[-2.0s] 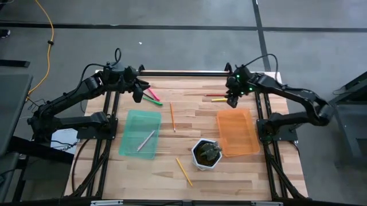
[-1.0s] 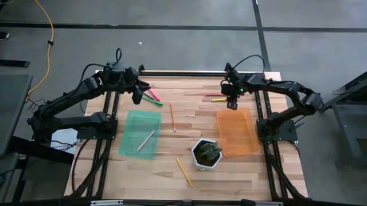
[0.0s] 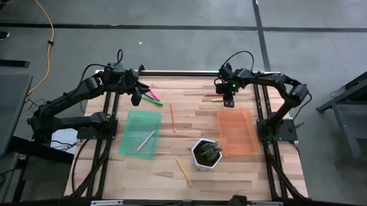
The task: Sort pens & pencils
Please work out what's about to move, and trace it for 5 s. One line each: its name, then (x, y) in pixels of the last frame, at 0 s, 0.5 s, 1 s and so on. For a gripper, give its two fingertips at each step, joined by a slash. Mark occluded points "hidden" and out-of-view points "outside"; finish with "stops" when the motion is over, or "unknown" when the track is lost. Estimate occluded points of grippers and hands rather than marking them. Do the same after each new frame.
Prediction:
yellow pen: (223, 100) (223, 100) (223, 100) (223, 100) (223, 100) (223, 101) (223, 101) (223, 101) (219, 97) (206, 89) (191, 82)
robot's left gripper: (149, 88)/(150, 90) (149, 88)/(150, 90) (149, 88)/(150, 90) (149, 88)/(150, 90) (149, 88)/(150, 90) (149, 88)/(150, 90) (149, 88)/(150, 90) (149, 88)/(150, 90) (150, 87)/(151, 89) (153, 81)/(153, 84) (155, 83)/(155, 85)
robot's right gripper: (223, 101)/(224, 97) (225, 102)/(225, 98) (225, 102)/(225, 98) (224, 102)/(224, 98) (224, 103)/(224, 100) (224, 102)/(225, 99) (225, 102)/(225, 99) (225, 102)/(225, 99) (221, 98)/(221, 98) (208, 92)/(208, 91) (191, 82)/(191, 81)

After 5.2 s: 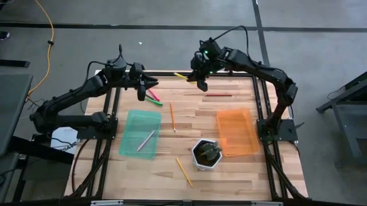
yellow pen: (185, 78) (177, 75) (173, 72) (173, 72) (172, 72) stops
robot's left gripper: (158, 80)/(159, 82) (164, 74)/(164, 78) (167, 66)/(167, 71) (171, 71)/(171, 75) (171, 68)/(171, 73) stops
robot's right gripper: (187, 81)/(187, 80) (178, 77)/(178, 77) (175, 75)/(175, 74) (174, 74)/(174, 74) (175, 75)/(174, 74) (173, 78)/(173, 77) stops

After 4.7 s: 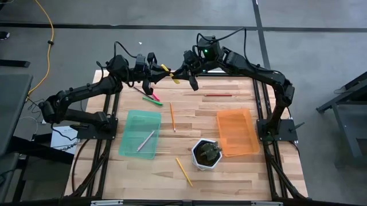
yellow pen: (170, 74) (170, 74) (170, 74) (170, 74) (170, 74) (170, 74) (170, 74) (170, 77) (169, 82) (161, 93) (148, 108)
robot's left gripper: (171, 70)/(171, 72) (171, 70)/(171, 72) (171, 70)/(171, 72) (171, 70)/(171, 72) (171, 70)/(171, 72) (171, 70)/(171, 71) (171, 70)/(171, 71) (171, 70)/(171, 71) (171, 76)/(171, 78) (162, 94)/(162, 95) (148, 111)/(148, 112)
robot's right gripper: (172, 78)/(172, 77) (172, 78)/(172, 77) (172, 78)/(172, 77) (172, 78)/(172, 77) (172, 78)/(172, 77) (172, 78)/(172, 77) (172, 78)/(172, 77) (172, 79)/(172, 76) (172, 73)/(172, 68) (183, 58)/(183, 53) (185, 60)/(185, 56)

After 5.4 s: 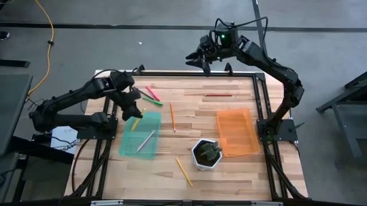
yellow pen: (138, 120) (140, 125) (144, 134) (140, 134) stops
robot's left gripper: (142, 117)/(142, 118) (144, 123)/(144, 124) (144, 122)/(145, 125) (147, 111)/(148, 114) (146, 90)/(147, 93) (145, 90)/(145, 93) (152, 97)/(151, 100) (153, 98)/(153, 101) (155, 101)/(154, 103) (157, 101)/(156, 104) (157, 103)/(156, 105)

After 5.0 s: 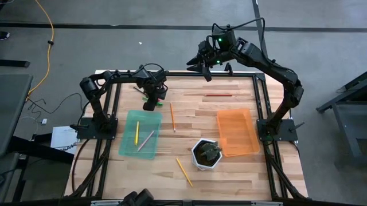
robot's left gripper: (157, 103)/(156, 105) (159, 101)/(158, 104) (156, 105)/(156, 108) (157, 106)/(156, 108) (158, 106)/(158, 107) (163, 101)/(163, 101) (157, 102)/(156, 104) (158, 103)/(157, 106) stops

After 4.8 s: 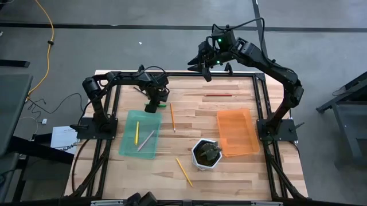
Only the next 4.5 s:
green pen: (155, 105) (155, 105) (158, 102) (159, 101) (155, 98) (150, 104) (145, 116) (142, 125) stops
robot's left gripper: (159, 105)/(158, 107) (159, 105)/(158, 106) (162, 103)/(161, 104) (162, 101)/(161, 102) (159, 96)/(158, 97) (151, 106)/(150, 108) (146, 121)/(146, 123) (144, 124)/(144, 125) (145, 122)/(145, 125) (147, 111)/(147, 114)

